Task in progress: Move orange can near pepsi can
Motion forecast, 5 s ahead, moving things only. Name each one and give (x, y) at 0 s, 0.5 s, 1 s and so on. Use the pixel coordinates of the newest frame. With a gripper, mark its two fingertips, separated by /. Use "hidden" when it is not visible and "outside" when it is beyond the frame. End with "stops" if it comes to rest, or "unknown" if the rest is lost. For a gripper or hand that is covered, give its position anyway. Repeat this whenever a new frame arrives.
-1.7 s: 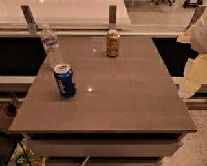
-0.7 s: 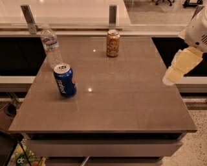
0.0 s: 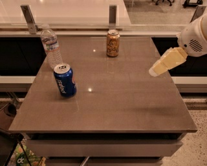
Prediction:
robot gripper: (151, 73)/(177, 35) (139, 70)/(167, 38) (135, 67)/(165, 37) (132, 63)/(162, 34) (123, 57)/(151, 29) (114, 51)/(140, 26) (109, 48)/(135, 26) (105, 46)/(129, 28) (104, 45)/(122, 31) (104, 44)/(116, 34) (103, 44)/(112, 35)

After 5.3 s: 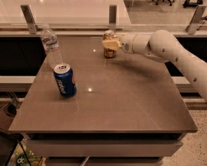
orange soda can: (110, 44) (109, 44) (110, 44) (113, 44) (115, 43) (112, 48) (107, 53) (103, 61) (100, 68) (97, 74) (95, 76)
robot gripper: (103, 43)/(110, 36) (102, 44)/(109, 36) (103, 43)/(110, 36) (106, 43)/(113, 35) (109, 42)/(116, 35) (105, 47)/(113, 38) (100, 53)/(108, 44) (95, 61)/(104, 51) (90, 68)/(102, 58) (87, 74)/(99, 63) (85, 76)/(98, 65)

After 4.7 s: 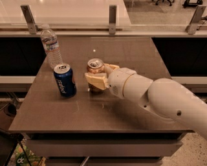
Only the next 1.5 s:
robot gripper: (86, 76)/(98, 65) (85, 76)/(97, 65) (85, 75)/(98, 64) (81, 79)/(105, 62)

